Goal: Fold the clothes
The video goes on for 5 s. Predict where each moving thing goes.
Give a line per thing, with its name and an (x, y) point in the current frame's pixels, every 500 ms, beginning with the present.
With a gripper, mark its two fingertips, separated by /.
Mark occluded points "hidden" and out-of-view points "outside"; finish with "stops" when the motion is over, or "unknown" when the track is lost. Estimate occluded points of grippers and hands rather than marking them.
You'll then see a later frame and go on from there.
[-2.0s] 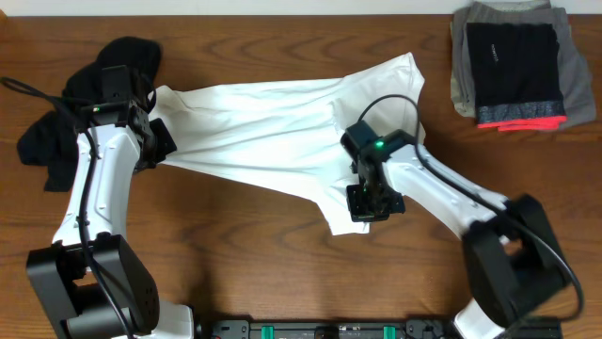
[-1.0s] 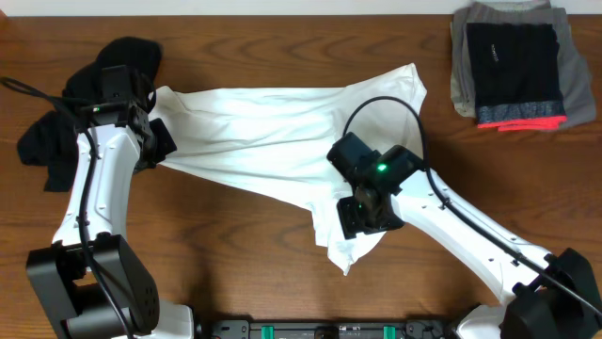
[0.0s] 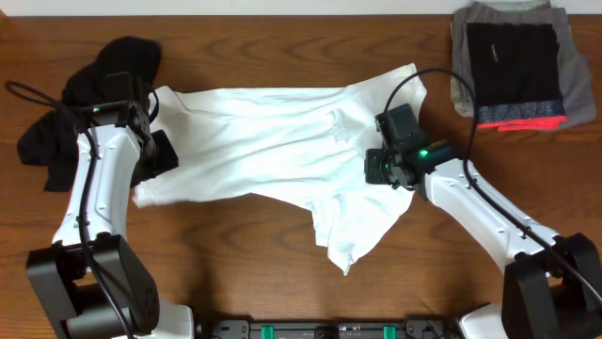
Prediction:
robot's left gripper: (142, 177)/(166, 166) (146, 158)/(174, 146) (156, 106)/(189, 96) (163, 96)/(194, 87) (163, 101)/(187, 93) (170, 109)/(189, 99) (173, 101)/(183, 95) (169, 106)/(170, 106) (166, 143)/(168, 142) (151, 146)/(180, 131) (155, 131)/(172, 120)
robot's right gripper: (373, 167)/(380, 167) (374, 136)/(389, 135) (363, 103)/(377, 100) (359, 112)/(372, 108) (358, 112)/(372, 108) (358, 112)/(372, 108) (356, 112)/(373, 108) (355, 112)/(372, 108) (355, 116)/(371, 112) (359, 126)/(378, 122) (388, 104)/(410, 104)

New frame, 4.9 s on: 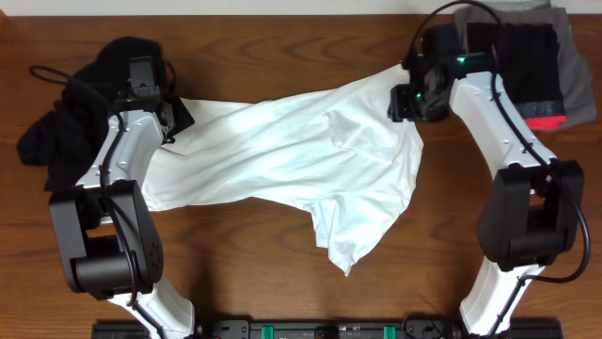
robot's left gripper: (150, 132)/(176, 118) (157, 132)/(172, 124) (162, 142)/(176, 134) (164, 141)/(175, 135) (168, 134)/(170, 134) (172, 139)/(173, 139) stops
robot's right gripper: (389, 111)/(411, 112) (383, 98)/(404, 99) (389, 109)/(406, 111) (391, 110)/(402, 112) (392, 110)/(398, 111) (395, 111)/(395, 111) (405, 109)/(405, 109) (407, 96)/(407, 96) (415, 99)/(415, 99) (423, 92)/(423, 92) (404, 107)/(418, 108)

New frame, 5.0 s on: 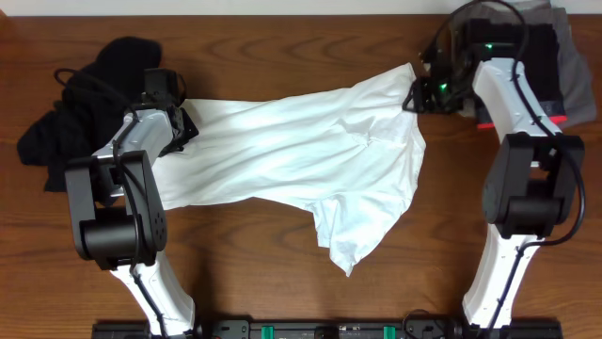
robot's left gripper: (172, 139)/(173, 139) (172, 139)/(173, 139) (172, 139)/(173, 139) (172, 139)/(173, 139) (172, 139)/(173, 139) (172, 139)/(173, 139) (172, 139)/(173, 139) (172, 139)/(173, 139) (170, 140)/(172, 139) (130, 145)/(164, 128) (139, 197)/(177, 174)
robot's right gripper: (404, 107)/(418, 108) (386, 131)/(400, 132) (399, 128)/(413, 129) (399, 133)/(411, 134) (405, 134)/(405, 134) (422, 136)/(422, 136) (421, 141)/(421, 141) (429, 141)/(429, 141) (418, 140)/(446, 142) (418, 116)/(449, 118) (396, 128)/(424, 129)

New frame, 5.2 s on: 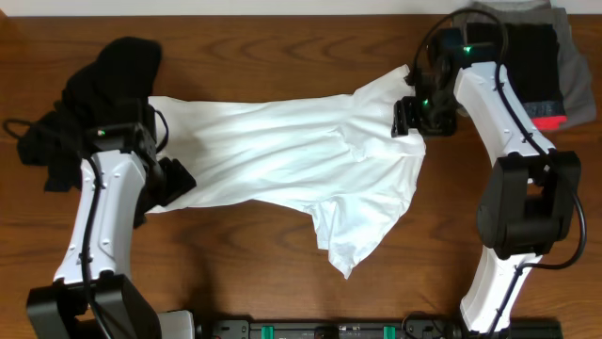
robot's left gripper: (148, 215)/(183, 191) (148, 219)/(175, 191) (144, 213)/(158, 193) (149, 201)/(150, 201) (149, 198)/(150, 198) (148, 194)/(149, 193) (148, 193)/(149, 192) (148, 193)/(149, 192) (148, 193)/(149, 192) (148, 193)/(149, 192) (141, 198)/(142, 197)
robot's right gripper: (393, 134)/(421, 135) (389, 137)/(416, 138) (381, 138)/(408, 138) (387, 144)/(404, 144) (370, 178)/(389, 176) (372, 209)/(392, 209) (372, 222)/(388, 222) (356, 246)/(378, 245) (362, 247)/(375, 247) (377, 245)/(377, 245) (401, 211)/(401, 211)

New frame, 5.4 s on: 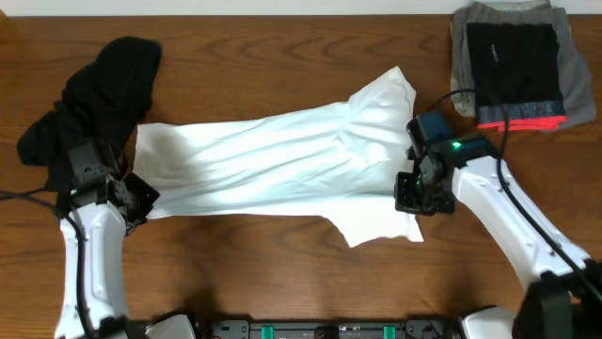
robot's left gripper: (139, 206)/(140, 205) (130, 183)/(131, 182) (137, 180)/(138, 179) (138, 181)/(139, 180) (138, 181)/(139, 180) (137, 181)/(138, 180) (133, 197)/(134, 196) (131, 192)/(132, 191) (136, 186)/(137, 186) (142, 194)/(143, 194) (122, 211)/(155, 183)
robot's right gripper: (407, 207)/(407, 207) (405, 162)/(406, 162) (397, 211)/(417, 212) (393, 221)/(410, 223) (399, 227)/(400, 227) (406, 221)/(406, 221) (418, 227)/(418, 227) (408, 172)/(408, 172) (400, 143)/(400, 143) (396, 131)/(396, 131) (371, 123)/(407, 123)

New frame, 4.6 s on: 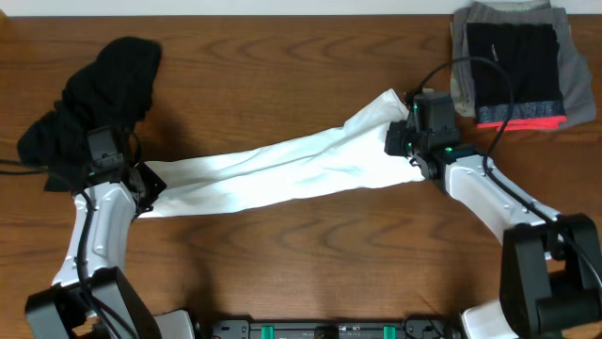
white t-shirt: (299, 167) (299, 167) (299, 167) (299, 167) (299, 167) (299, 167) (299, 167) (299, 167) (298, 167) (290, 167) (274, 166)
robot's left gripper: (143, 196)/(143, 195) (122, 212)/(156, 184) (141, 200)/(178, 179) (144, 193)/(178, 174) (133, 162)/(164, 140) (142, 197)/(174, 175) (130, 210)/(161, 187) (125, 194)/(155, 173) (143, 190)/(158, 180) (141, 181)/(142, 180) (151, 158)/(152, 157)
robot's right gripper: (393, 130)/(393, 130) (371, 116)/(408, 116) (372, 92)/(410, 89) (371, 93)/(410, 89) (371, 94)/(410, 90) (371, 98)/(410, 94) (373, 108)/(412, 103) (375, 114)/(413, 109) stops

